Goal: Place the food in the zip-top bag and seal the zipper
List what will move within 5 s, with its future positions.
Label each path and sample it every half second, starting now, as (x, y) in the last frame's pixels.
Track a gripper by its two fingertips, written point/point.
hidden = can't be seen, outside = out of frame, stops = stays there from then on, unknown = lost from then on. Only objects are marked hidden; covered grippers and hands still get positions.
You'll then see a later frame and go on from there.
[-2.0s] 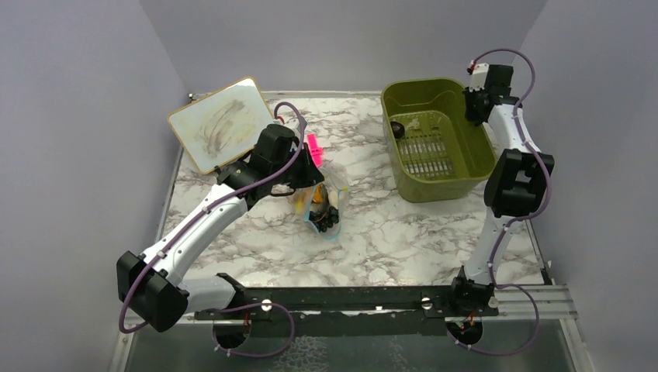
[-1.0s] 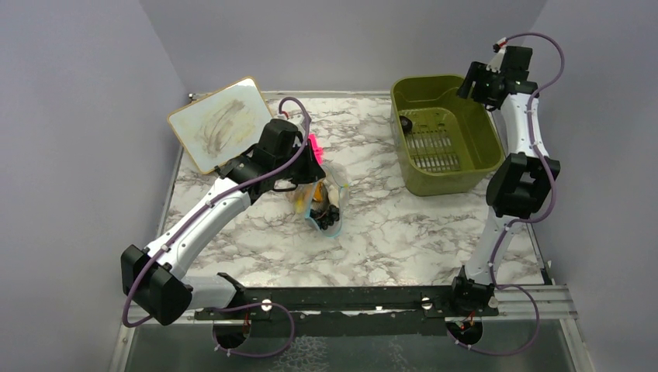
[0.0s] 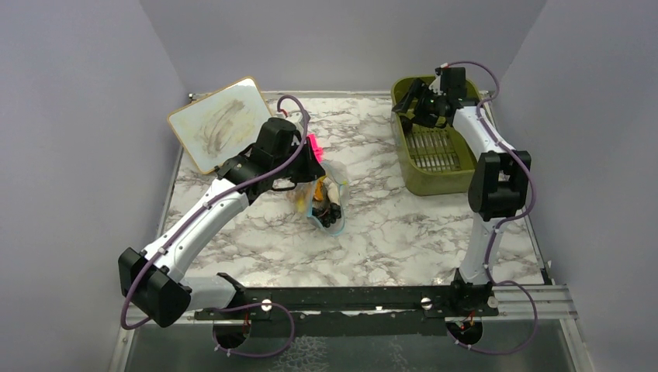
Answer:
dark round fruit: (405, 124) (405, 124) (405, 124) (405, 124) (407, 122) (417, 112) (420, 112) (387, 149) (353, 185) (328, 210) (322, 213)
robot's left gripper: (324, 172)/(324, 172) (323, 171)/(323, 171) (323, 171)/(323, 171) (323, 170)/(323, 170) (322, 167)/(322, 167) (316, 167)/(316, 167) (311, 172)/(311, 172) (312, 178)/(312, 178) (316, 178)/(316, 178) (320, 178)/(320, 178) (323, 179)/(323, 179)
robot's right gripper: (394, 110)/(411, 121) (399, 98)/(414, 111) (403, 106)/(420, 121) (397, 119)/(411, 132) (398, 122)/(408, 130) (413, 100)/(426, 107) (413, 108)/(428, 111) (370, 177)/(382, 172) (346, 202)/(354, 192) (322, 216)/(331, 207) (317, 212)/(329, 201)

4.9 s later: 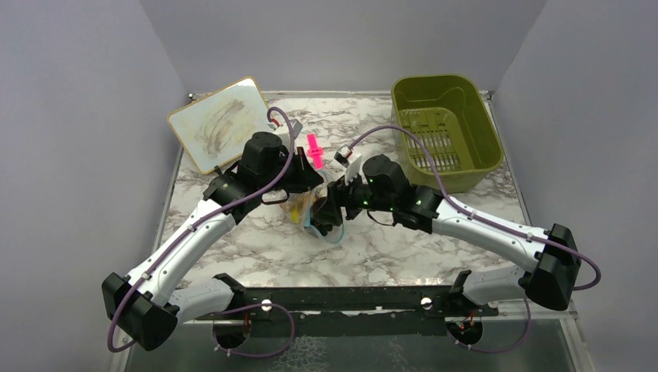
clear zip-top bag of food: (315, 207) (317, 207) (318, 209) (325, 216) (330, 222) (328, 226) (324, 227) (320, 227) (318, 225) stops
robot's left gripper: (323, 179)/(323, 179) (323, 178)/(323, 178) (322, 178)/(322, 178) (327, 187)/(327, 187) (330, 195)/(330, 195) (331, 197)/(331, 197) (332, 197)/(332, 197) (328, 187)/(334, 193) (326, 182)/(331, 201) (333, 201)/(334, 221) (339, 213)/(340, 227)
robot's right gripper: (317, 213)/(329, 202) (315, 217)/(331, 198) (333, 215)/(342, 192) (354, 228)/(355, 212) (348, 226)/(348, 210) (343, 223)/(343, 215) (341, 219)/(341, 218) (349, 220)/(349, 218) (348, 216)/(349, 214) (343, 217)/(344, 216) (341, 217)/(342, 216)

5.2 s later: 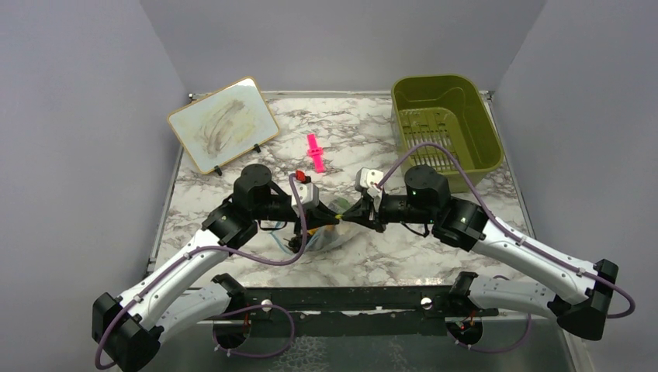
clear zip-top bag of food: (314, 225) (314, 225) (314, 225) (314, 225) (320, 229) (322, 230) (325, 230) (331, 232) (339, 237) (342, 241) (342, 242)
robot's left gripper: (340, 218)/(340, 219) (339, 220)/(339, 221) (338, 216)/(338, 224) (337, 218)/(337, 219) (334, 215)/(334, 216) (333, 217)/(333, 218) (331, 219)/(331, 220) (331, 218)/(331, 218) (331, 217)/(331, 218) (329, 220)/(329, 220) (327, 221)/(327, 221)
robot's right gripper: (342, 217)/(342, 216) (341, 230)/(343, 211) (335, 218)/(335, 217) (333, 220)/(333, 219) (336, 220)/(336, 219) (340, 221)/(340, 220) (337, 236)/(336, 215) (330, 220)/(330, 219) (338, 221)/(338, 220) (352, 220)/(352, 219) (342, 233)/(342, 219)

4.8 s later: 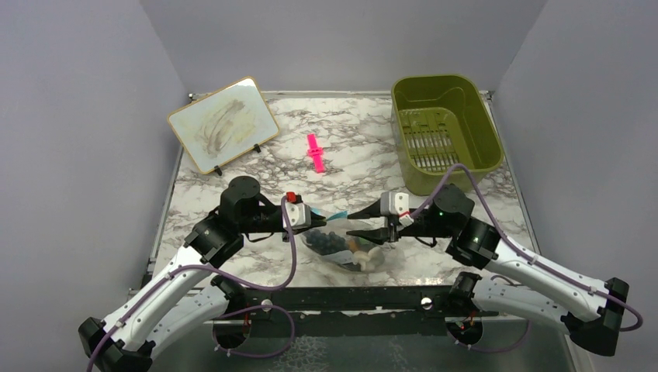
clear zip-top bag of food: (342, 243) (342, 240) (345, 242) (345, 243) (345, 243) (344, 242) (332, 235) (335, 230) stops
robot's left gripper: (327, 221)/(327, 221) (327, 221)/(327, 221) (327, 221)/(327, 221) (328, 221)/(328, 221) (328, 221)/(328, 221) (327, 219)/(327, 220) (323, 215)/(323, 216) (318, 210)/(318, 210) (319, 211)/(319, 212) (322, 213)/(322, 214) (324, 211)/(324, 211)
robot's right gripper: (346, 231)/(347, 217) (338, 229)/(341, 205) (337, 223)/(341, 201) (330, 221)/(332, 209) (333, 225)/(335, 212) (337, 217)/(337, 215) (355, 210)/(355, 209) (363, 208)/(365, 203) (344, 224)/(345, 202) (331, 222)/(330, 206) (337, 211)/(337, 209)

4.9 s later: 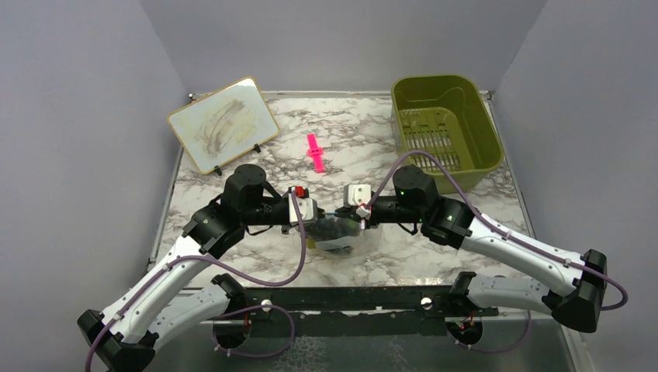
clear zip-top bag of food: (336, 233) (345, 232) (354, 231) (352, 237) (340, 251) (329, 262) (336, 231) (340, 221) stops
robot's left gripper: (324, 212)/(324, 212) (324, 209)/(324, 209) (321, 208)/(321, 209) (319, 205)/(319, 205) (301, 188)/(306, 206) (271, 153)/(294, 186) (265, 150)/(293, 182) (262, 159)/(290, 190) (275, 169)/(303, 191) (276, 173)/(308, 182) (267, 165)/(299, 172)
robot's right gripper: (336, 212)/(336, 210) (347, 208)/(348, 206) (364, 208)/(364, 206) (375, 206)/(376, 204) (365, 226)/(365, 224) (337, 230)/(337, 229) (344, 191)/(345, 190) (344, 180)/(345, 177) (343, 179)/(353, 164) (354, 174)/(379, 159) (379, 178)/(405, 168)

